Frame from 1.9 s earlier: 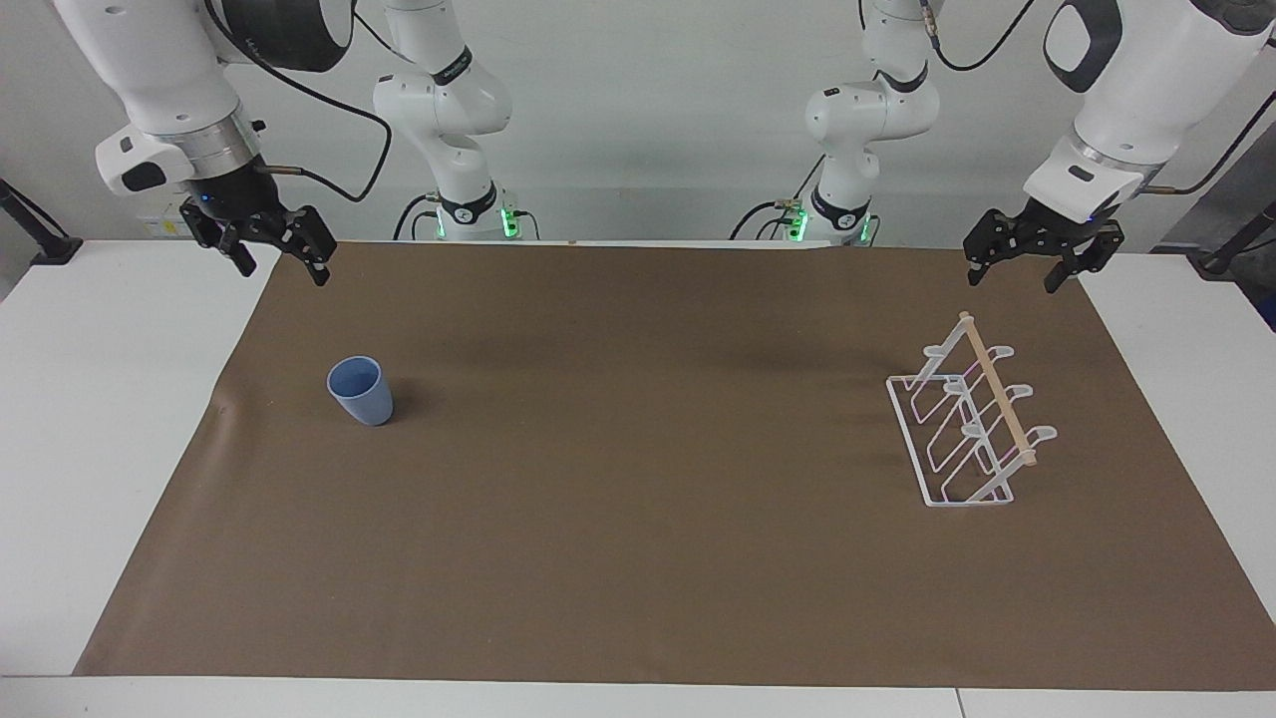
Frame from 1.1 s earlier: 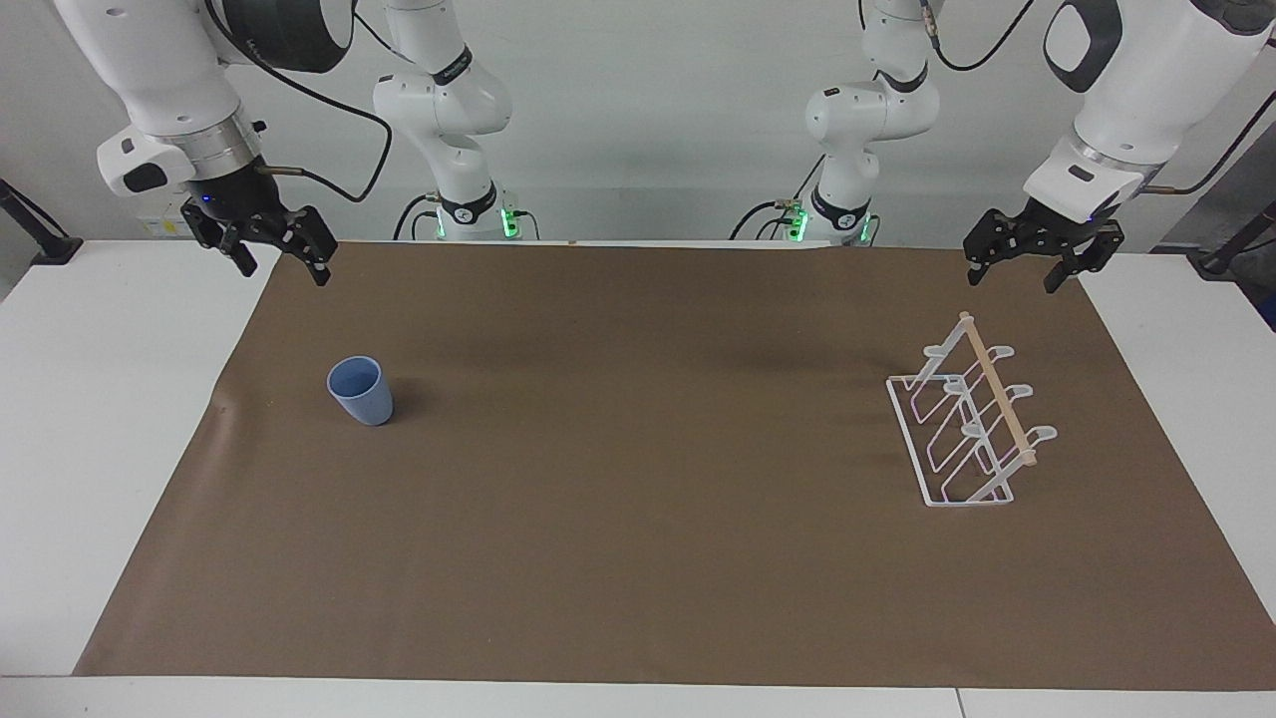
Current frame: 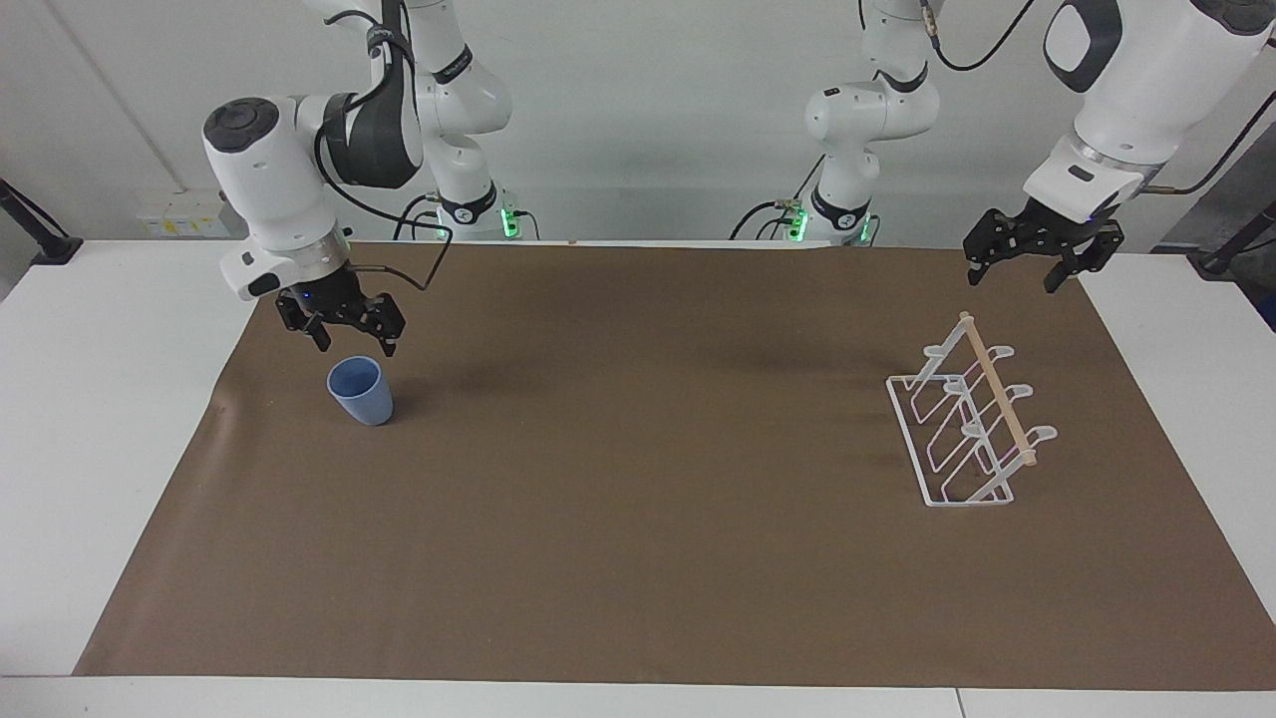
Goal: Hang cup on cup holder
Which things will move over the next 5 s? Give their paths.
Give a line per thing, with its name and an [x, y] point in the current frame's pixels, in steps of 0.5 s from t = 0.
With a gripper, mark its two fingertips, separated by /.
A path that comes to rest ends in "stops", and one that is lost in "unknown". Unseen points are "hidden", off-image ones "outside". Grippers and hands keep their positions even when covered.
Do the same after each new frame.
blue cup: [361, 391] [361, 391] [361, 391] [366, 387] [386, 386] [443, 391] [508, 381] [593, 353] [671, 331] [721, 300] [748, 273]
robot's left gripper: [977, 279]/[1049, 285] [977, 279]/[1049, 285] [977, 279]/[1049, 285] [977, 279]/[1049, 285] [981, 279]/[1053, 284] [983, 280]/[1052, 280] [929, 277]/[970, 261] [870, 282]/[876, 250] [797, 301]/[785, 265] [777, 319]/[767, 280] [779, 330]/[771, 290]
robot's right gripper: [329, 348]/[390, 353] [352, 391]/[408, 395] [368, 385]/[416, 389] [391, 384]/[396, 385] [400, 378]/[404, 378] [460, 379]/[463, 378] [527, 364]/[530, 363] [599, 333]/[602, 331] [681, 310]/[683, 307] [749, 274]/[751, 271] [755, 243]/[757, 241]

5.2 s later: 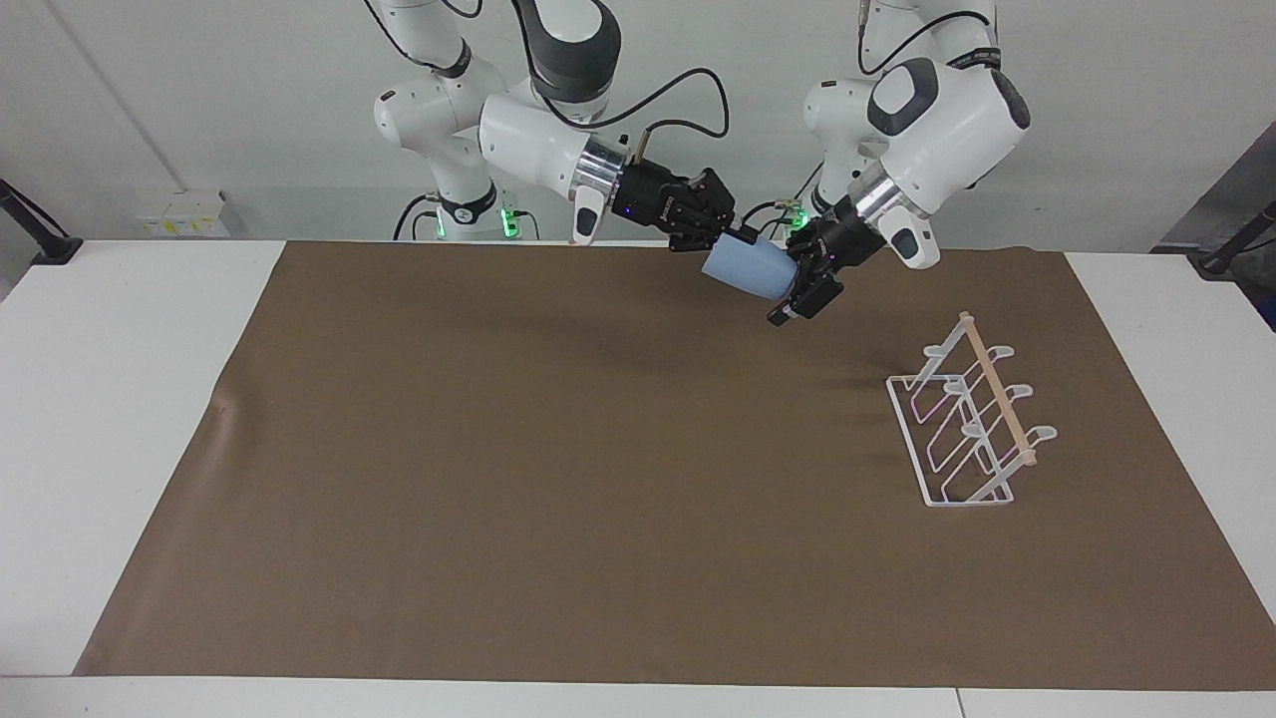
blue cup: [750, 265] [750, 267] [748, 267] [745, 269] [742, 267] [738, 264] [767, 278] [848, 304] [945, 342] [993, 378] [1000, 409]
robot's left gripper: [775, 321]/[771, 281] [780, 309]/[781, 271] [772, 307]/[774, 270] [767, 305]/[769, 279] [760, 302]/[763, 276] [761, 303]/[764, 276] [791, 315]/[796, 289] [877, 334]/[884, 309] [977, 367]/[991, 344] [1025, 399]/[1051, 378] [1028, 437]/[1058, 414]
robot's right gripper: [755, 241]/[757, 239] [754, 243]/[756, 240] [752, 244]/[754, 242] [749, 246]/[751, 244] [737, 261]/[747, 247] [720, 269]/[749, 229] [709, 283]/[747, 239] [644, 318]/[690, 272] [524, 325]/[574, 285] [414, 297]/[481, 277] [329, 265]/[403, 260]

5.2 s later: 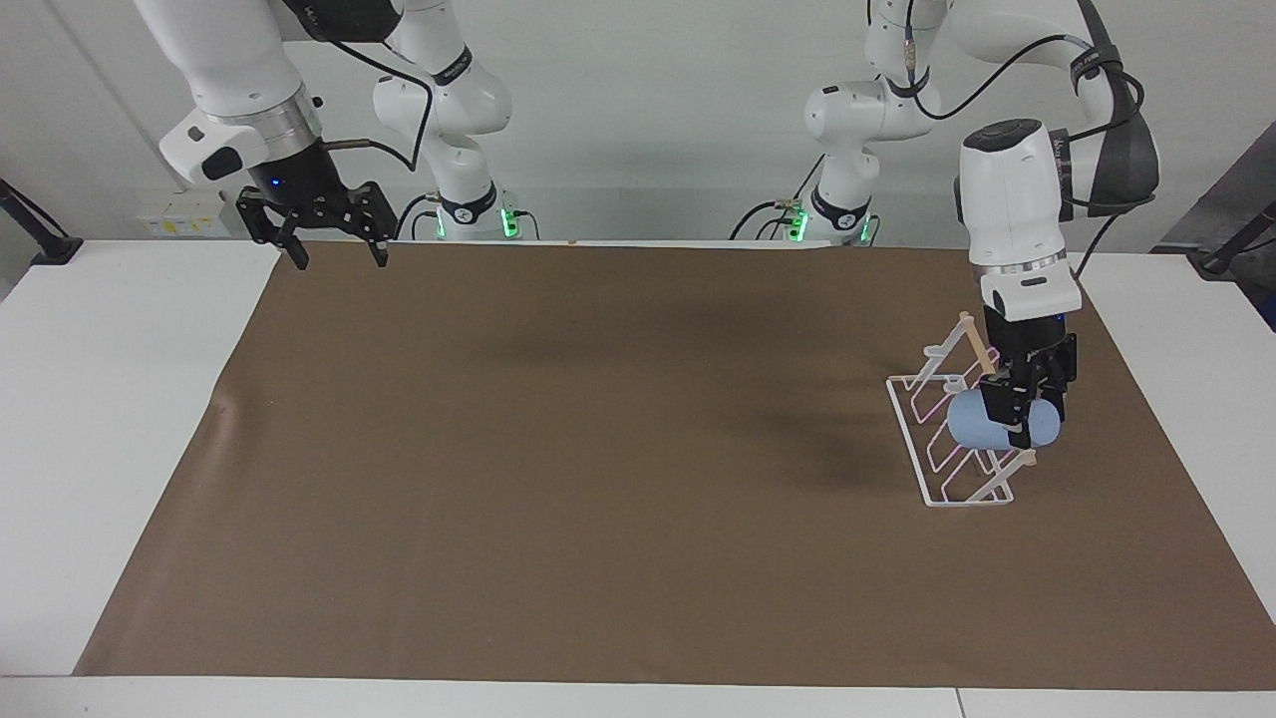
blue cup: [1003, 421] [1001, 423] [991, 425] [974, 436] [952, 448] stops
robot's left gripper: [1027, 445]/[1058, 422] [1022, 449]/[1053, 425] [1011, 451]/[1042, 428] [1010, 450]/[1041, 428] [1003, 449]/[1046, 418] [1012, 446]/[1055, 415] [995, 431]/[1030, 396] [996, 368]/[1036, 337] [998, 310]/[1063, 294] [978, 273]/[1050, 269] [958, 259]/[1027, 261]

